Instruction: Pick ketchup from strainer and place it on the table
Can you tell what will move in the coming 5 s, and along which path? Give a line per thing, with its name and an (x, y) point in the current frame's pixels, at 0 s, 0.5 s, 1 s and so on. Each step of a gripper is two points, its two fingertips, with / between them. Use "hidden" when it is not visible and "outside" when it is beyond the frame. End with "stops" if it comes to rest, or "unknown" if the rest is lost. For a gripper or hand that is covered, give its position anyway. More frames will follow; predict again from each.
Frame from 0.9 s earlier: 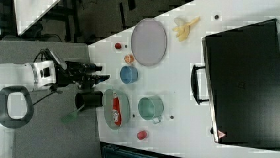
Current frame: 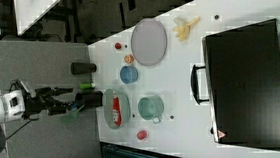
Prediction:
red ketchup bottle: (116, 110) (116, 110) (116, 110) (116, 110) (116, 110) (116, 110) (109, 111) (96, 111) (82, 108) (82, 94) (103, 83)
robot gripper: (79, 104)/(73, 90) (81, 112)/(75, 108) (89, 114)/(83, 115) (101, 113)/(96, 114) (114, 113)/(109, 113) (119, 112)/(115, 112) (113, 114)/(108, 114) (101, 116)/(95, 115) (87, 112)/(81, 111) (87, 100)/(81, 98) (107, 90)/(101, 89)

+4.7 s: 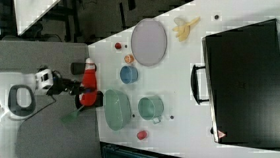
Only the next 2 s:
red ketchup bottle: (89, 84) (114, 82) (139, 80) (157, 83) (169, 88)
robot gripper: (93, 90)/(87, 89) (119, 89)/(113, 88) (144, 88)/(138, 88) (159, 89)/(152, 90) (167, 92)/(159, 95)

